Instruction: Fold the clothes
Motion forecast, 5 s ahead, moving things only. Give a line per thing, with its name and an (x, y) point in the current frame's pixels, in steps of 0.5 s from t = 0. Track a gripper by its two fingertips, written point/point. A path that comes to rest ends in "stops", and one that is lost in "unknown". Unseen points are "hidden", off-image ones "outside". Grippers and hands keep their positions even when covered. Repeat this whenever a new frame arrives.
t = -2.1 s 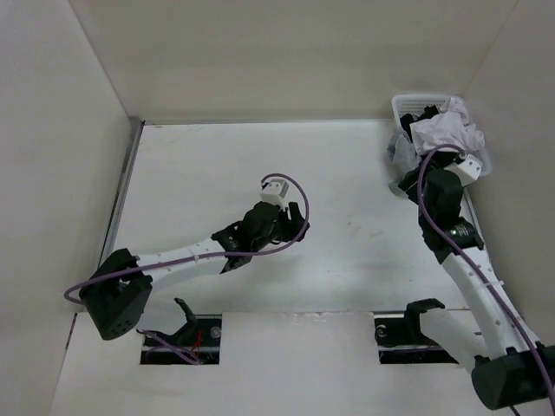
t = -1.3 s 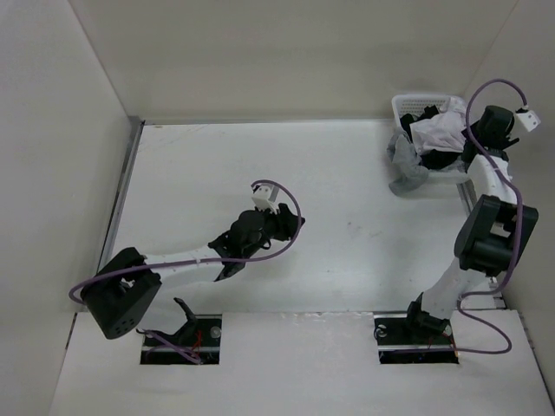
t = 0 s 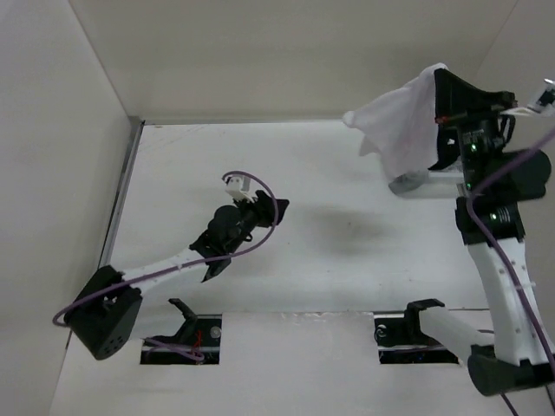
white tank top: (401, 122) (328, 227) (320, 227) (311, 226) (310, 224) (296, 222) (278, 224) (281, 225) (290, 218) (299, 215) (303, 217)
robot's left gripper: (274, 199)/(287, 200) (225, 197)/(238, 193) (260, 233)/(269, 234) (260, 246)/(277, 247) (275, 227)/(278, 226) (277, 175)/(280, 174) (239, 197)/(244, 194) (260, 235)/(271, 236) (248, 231)/(257, 230) (275, 242)/(287, 241) (298, 237)/(307, 236)
robot's right gripper: (441, 67)/(441, 67) (317, 147)/(317, 147) (322, 179)/(322, 179) (322, 254)/(334, 256) (315, 254)/(315, 254) (273, 255)/(276, 255) (284, 267)/(290, 266) (285, 267)/(293, 268) (315, 225)/(315, 225) (327, 217)/(327, 217) (328, 220)/(328, 220)

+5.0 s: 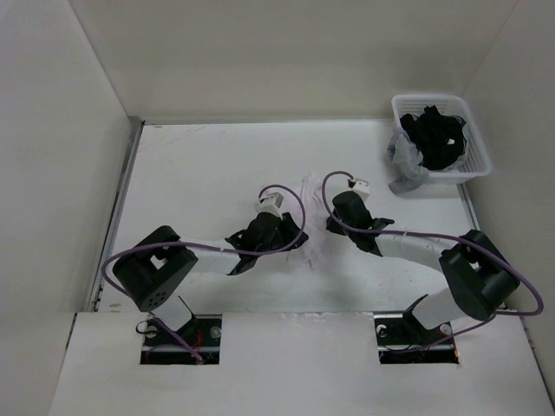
white tank top: (304, 218) (303, 217) (291, 211) (293, 209) (293, 211) (293, 211) (297, 213) (303, 217) (303, 217) (303, 217) (300, 199)
robot's left gripper: (300, 237)/(307, 236) (295, 229)/(297, 228) (234, 203)/(236, 202) (219, 228)/(222, 227) (213, 233)/(216, 232) (213, 233)/(216, 231) (227, 239)/(231, 238) (231, 253)/(236, 251) (231, 265)/(240, 262) (237, 263)/(239, 262) (226, 164)/(229, 164)
robot's right gripper: (328, 220)/(328, 220) (330, 211)/(330, 211) (337, 143)/(337, 143) (328, 141)/(338, 144) (286, 257)/(298, 255) (288, 259)/(293, 259) (325, 241)/(325, 241) (349, 238)/(349, 238) (347, 238)/(347, 238) (347, 236)/(347, 236) (357, 183)/(357, 183)

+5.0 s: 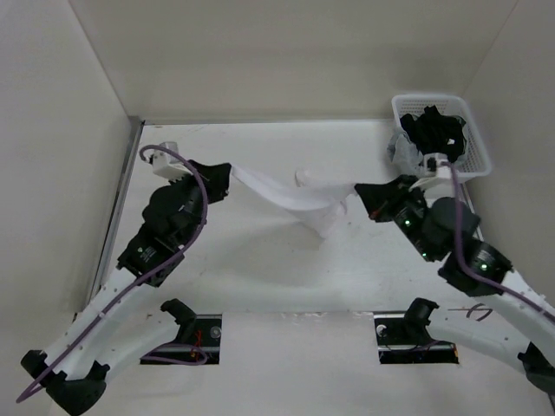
white tank top: (300, 198) (277, 197) (267, 164) (276, 135) (281, 158) (277, 215) (280, 210) (283, 196) stops
robot's left gripper: (226, 164)/(229, 163) (157, 111)/(159, 110) (198, 115)/(200, 113) (168, 31)/(170, 29) (209, 170)/(211, 169) (199, 221)/(201, 220) (219, 168)/(221, 166) (234, 153)/(240, 149) (211, 218)/(219, 212) (214, 226)/(222, 219) (220, 219)/(222, 217)
robot's right gripper: (357, 183)/(357, 183) (380, 127)/(380, 127) (326, 102)/(326, 102) (359, 32)/(359, 32) (339, 194)/(339, 194) (329, 279)/(329, 279) (342, 198)/(342, 198) (336, 165)/(342, 168) (328, 219)/(329, 219) (332, 243)/(340, 245) (330, 242)/(339, 245)

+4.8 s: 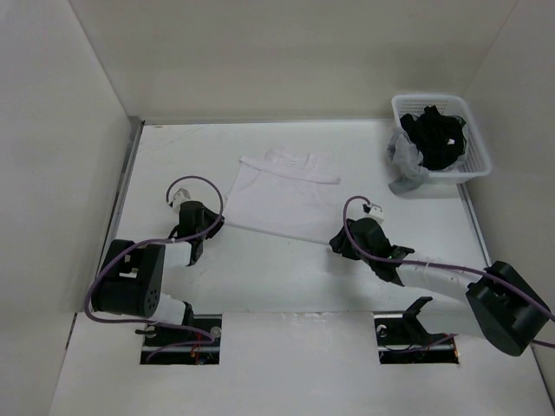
white tank top: (283, 196) (283, 196) (283, 199) (282, 216) (280, 235) (280, 238) (281, 231) (281, 224) (282, 221) (282, 221) (299, 222)
robot's left gripper: (220, 219)/(222, 217) (221, 221)/(223, 219) (223, 219)/(224, 217) (202, 182)/(204, 181) (204, 197)/(206, 196) (218, 172)/(220, 170) (213, 191)/(215, 189) (212, 225)/(214, 224) (212, 231)/(217, 227) (228, 221)/(234, 218) (243, 222)/(248, 219)
robot's right gripper: (330, 241)/(339, 244) (328, 242)/(334, 244) (329, 241)/(329, 241) (353, 212)/(353, 212) (352, 206)/(352, 206) (336, 167)/(336, 167) (342, 194)/(342, 194) (340, 231)/(340, 231) (334, 219)/(343, 222) (327, 218)/(327, 218) (338, 203)/(338, 203)

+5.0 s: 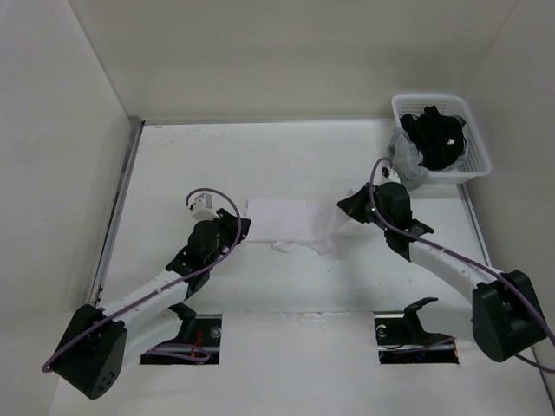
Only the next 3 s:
white tank top: (299, 222) (278, 222) (274, 223) stops
robot's left gripper: (243, 222)/(248, 219) (234, 211)/(238, 209) (223, 210)/(228, 207) (261, 223)/(267, 221) (263, 226)/(273, 225) (216, 227)/(232, 219) (211, 229)/(230, 220)
robot's right gripper: (338, 203)/(338, 203) (278, 198)/(278, 198) (257, 217)/(266, 217) (312, 231)/(312, 231) (321, 234)/(322, 234) (326, 202)/(343, 205) (331, 201)/(347, 204)

